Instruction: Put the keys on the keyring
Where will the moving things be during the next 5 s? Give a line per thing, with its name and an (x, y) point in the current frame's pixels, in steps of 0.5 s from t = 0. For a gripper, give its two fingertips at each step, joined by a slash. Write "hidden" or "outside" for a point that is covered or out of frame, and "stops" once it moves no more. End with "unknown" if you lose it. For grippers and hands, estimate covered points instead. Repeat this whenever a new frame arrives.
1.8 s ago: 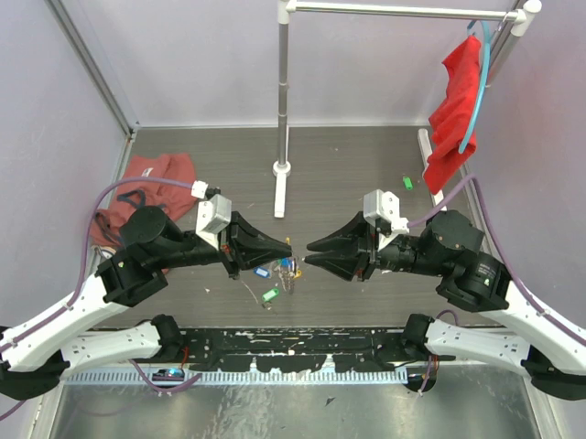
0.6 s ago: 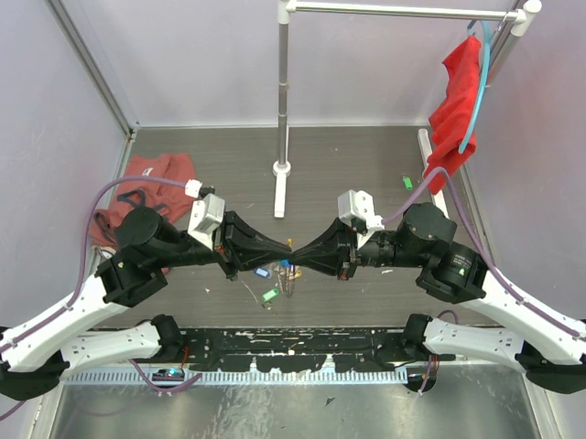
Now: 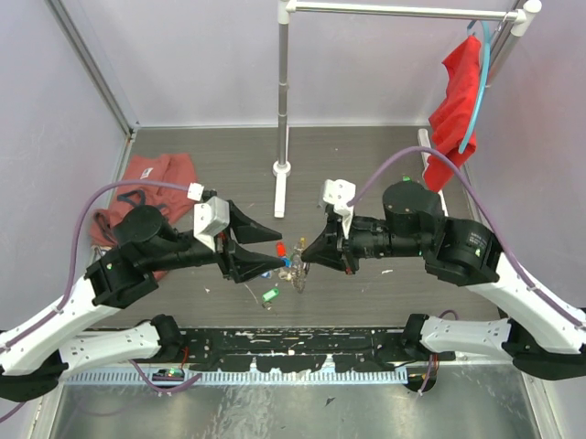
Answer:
large metal keyring with yellow grip: (299, 266) (314, 274) (316, 281) (309, 279) (309, 280) (308, 281) (308, 281) (307, 281) (304, 273) (296, 268) (293, 259)
robot's left gripper: (283, 237)/(286, 261) (288, 243)/(292, 260) (293, 253)/(295, 265) (306, 265)/(307, 273) (307, 264)/(307, 277) (307, 266)/(307, 272) (307, 267)/(308, 272) (309, 268)/(309, 269) (305, 260)/(305, 260) (293, 252)/(293, 252) (284, 240)/(284, 240)
robot's right gripper: (302, 256)/(303, 255) (320, 266)/(320, 265) (320, 271)/(320, 271) (315, 274)/(316, 274) (314, 276)/(314, 275) (313, 275)/(313, 275) (313, 275)/(313, 275) (312, 275)/(313, 274) (311, 262)/(315, 254) (303, 248)/(308, 240) (305, 241)/(310, 234)

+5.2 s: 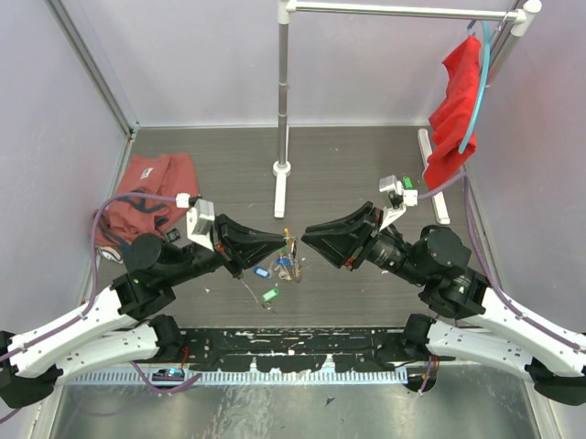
large metal keyring with yellow grip: (292, 255) (287, 257) (286, 259) (286, 261) (295, 258) (306, 261) (308, 269) (309, 273) (310, 277) (308, 276) (306, 273)
robot's left gripper: (285, 238)/(285, 238) (285, 236)/(285, 236) (288, 236)/(288, 236) (288, 237)/(288, 237) (287, 239)/(288, 245) (287, 231)/(291, 249) (299, 245)/(302, 264) (308, 253)/(308, 266) (310, 260)/(310, 265) (309, 264)/(309, 264) (301, 261)/(301, 261)
robot's right gripper: (301, 235)/(304, 228) (289, 246)/(292, 238) (289, 247)/(291, 241) (290, 244)/(291, 243) (297, 243)/(297, 243) (309, 249)/(309, 248) (316, 260)/(316, 260) (312, 266)/(312, 265) (312, 267)/(312, 266) (312, 267)/(312, 266) (319, 260)/(322, 250)

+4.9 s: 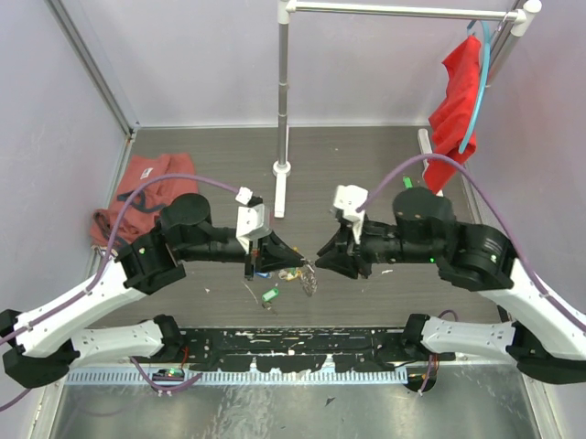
large metal keyring with yellow grip: (306, 273) (306, 272) (306, 271) (305, 270) (304, 270) (303, 269) (302, 271) (300, 269) (300, 266) (300, 264) (299, 261)
robot's left gripper: (304, 261)/(304, 261) (300, 259)/(300, 259) (300, 257)/(300, 257) (300, 257)/(300, 257) (300, 256)/(300, 256) (300, 256)/(300, 256) (300, 256)/(300, 256) (300, 256)/(300, 256) (300, 254)/(300, 254) (302, 255)/(302, 255) (300, 247)/(300, 247)
robot's right gripper: (316, 263)/(318, 254) (310, 258)/(313, 247) (304, 258)/(307, 250) (307, 257)/(307, 257) (311, 255)/(311, 255) (309, 256)/(309, 256) (307, 256)/(307, 256) (307, 254)/(307, 254) (311, 249)/(314, 245) (317, 256)/(321, 243) (311, 267)/(315, 250)

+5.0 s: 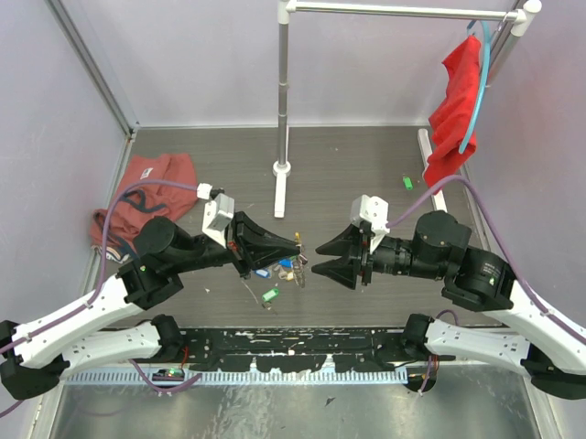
large metal keyring with yellow grip: (299, 261) (303, 263) (303, 265) (303, 262) (306, 263) (306, 264) (306, 264) (307, 266) (309, 266) (313, 265) (317, 264)
robot's left gripper: (300, 247)/(300, 247) (301, 245)/(301, 245) (303, 245)/(303, 245) (304, 245)/(304, 245) (306, 248)/(306, 248) (306, 248)/(306, 248) (306, 248)/(306, 248) (307, 250)/(307, 250) (307, 249)/(307, 249) (307, 249)/(307, 249) (315, 245)/(315, 245)
robot's right gripper: (311, 267)/(315, 250) (304, 268)/(308, 251) (303, 259)/(305, 252) (307, 255)/(308, 253) (310, 254)/(311, 252) (313, 255)/(314, 253) (311, 257)/(312, 255) (314, 258)/(314, 256) (317, 254)/(318, 252) (320, 256)/(326, 241) (343, 248)/(366, 215)

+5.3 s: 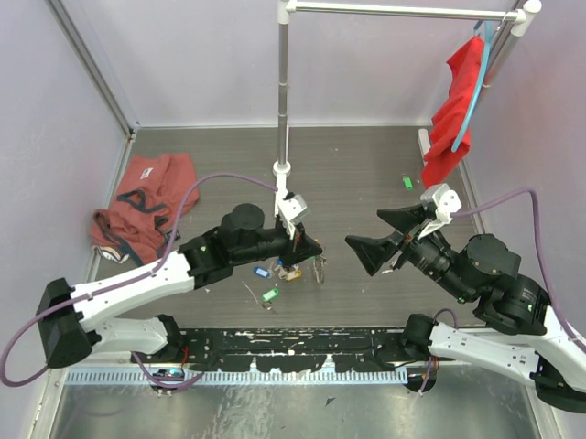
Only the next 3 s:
large metal keyring with yellow grip: (319, 263) (331, 243) (335, 230) stops
robot's left gripper: (321, 247)/(321, 247) (332, 234)/(332, 234) (340, 225)/(348, 232) (303, 204)/(326, 220) (234, 217)/(264, 227) (194, 240)/(226, 245) (188, 243)/(221, 247)
robot's right gripper: (345, 235)/(375, 211) (348, 230)/(379, 210) (350, 229)/(383, 214) (362, 226)/(398, 217) (383, 222)/(421, 219) (388, 230)/(427, 229) (389, 232)/(427, 231)

